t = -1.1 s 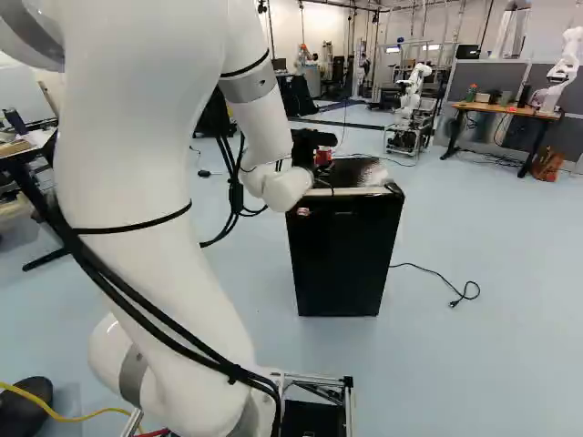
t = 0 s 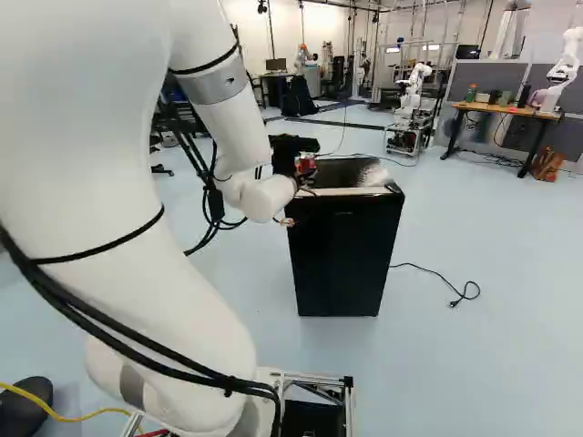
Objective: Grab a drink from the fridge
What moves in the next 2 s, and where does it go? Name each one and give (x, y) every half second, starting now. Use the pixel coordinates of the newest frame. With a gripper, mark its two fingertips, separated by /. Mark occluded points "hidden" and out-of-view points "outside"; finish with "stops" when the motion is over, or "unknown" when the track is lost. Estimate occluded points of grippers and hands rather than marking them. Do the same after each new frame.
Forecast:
red soda can: (305, 168) (289, 180) (276, 194) (269, 202) (268, 204)
robot gripper: (299, 170)/(315, 172) (282, 183)/(299, 185) (269, 197)/(287, 199) (262, 205)/(280, 207) (261, 207)/(279, 208)

